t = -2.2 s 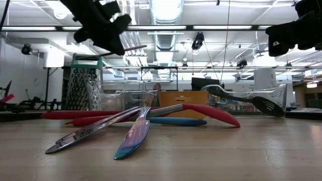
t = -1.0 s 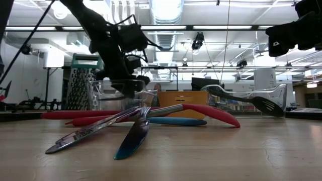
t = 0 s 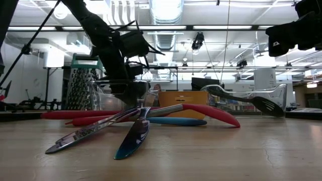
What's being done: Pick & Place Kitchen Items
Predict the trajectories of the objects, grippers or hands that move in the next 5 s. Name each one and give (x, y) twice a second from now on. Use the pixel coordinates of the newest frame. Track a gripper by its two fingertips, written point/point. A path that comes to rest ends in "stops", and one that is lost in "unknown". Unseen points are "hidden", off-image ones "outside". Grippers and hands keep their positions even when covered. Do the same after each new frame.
robot's left gripper: (130, 99)/(135, 100) (135, 72)/(140, 72) (133, 57)/(138, 54) (122, 62)/(127, 57) (117, 88)/(124, 85) (113, 99)/(120, 96) (111, 104)/(119, 102) (112, 106)/(119, 104) (110, 108)/(117, 107) (114, 110)/(121, 108) (110, 115)/(117, 115)

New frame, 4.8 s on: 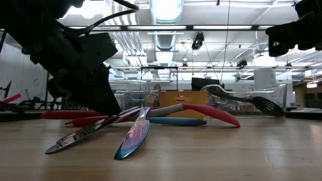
iridescent table knife 2: (97, 125) (81, 122) (84, 120) (100, 106) (109, 64) (120, 62) (123, 77) (123, 82) hidden hidden hidden
iridescent table knife 3: (91, 131) (85, 135) (64, 146) (55, 153) stops
iridescent table knife 4: (135, 135) (137, 138) (139, 142) (128, 155) stops
robot's left gripper: (113, 110)/(120, 109) (109, 119)/(115, 119) (113, 116)/(115, 116) (121, 104)/(123, 104) (121, 57)/(123, 56) (126, 59)/(129, 59) (129, 80)/(132, 80) (129, 83)/(133, 83) (135, 69)/(139, 68) (115, 68)/(116, 65) (118, 121)/(119, 122)

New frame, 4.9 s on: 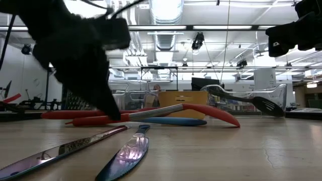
iridescent table knife 3: (55, 153) (52, 150) (47, 147) (39, 145) (36, 146) (33, 148) stops
robot's left gripper: (120, 114)/(121, 115) (113, 131)/(113, 131) (72, 148)/(72, 148) (29, 157)/(28, 157) (3, 158)/(1, 158) outside outside outside outside stops

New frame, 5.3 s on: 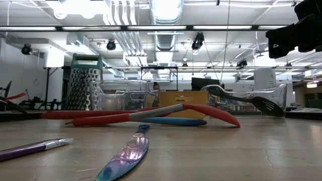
iridescent table knife 3: (33, 148) (33, 148) (33, 148) (33, 148) (36, 149) (43, 150) (71, 147) (128, 131) (138, 121) (148, 110) (156, 102)
iridescent table knife 4: (129, 155) (129, 155) (129, 155) (129, 155) (129, 155) (130, 155) (137, 155) hidden hidden hidden (165, 153)

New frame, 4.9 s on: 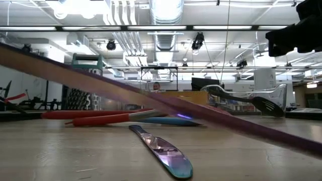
iridescent table knife 3: (156, 102) (156, 102) (156, 102) (156, 102) (221, 174) (277, 178) (275, 178) (268, 177) (237, 172) (220, 169) (221, 168)
robot's right gripper: (267, 36)/(267, 36) (266, 37)/(266, 37) (270, 14)/(270, 14) (281, 17)/(280, 17) (292, 1)/(266, 21) outside/(286, 78) outside/(311, 146) outside outside outside (315, 172)/(312, 171)

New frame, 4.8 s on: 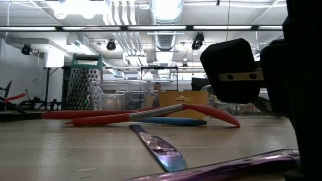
iridescent table knife 3: (221, 169) (221, 167) (221, 177) (177, 179) (271, 179) (313, 175) (313, 175) (313, 175) (312, 175) (307, 173) (303, 171)
robot's right gripper: outside (244, 121)/(243, 120) (234, 167)/(232, 166) (221, 159)/(220, 158) outside outside (193, 109)/(191, 108) (255, 16)/(254, 16) (290, 51)/(289, 51) (287, 71)/(287, 71) (286, 66)/(285, 66)

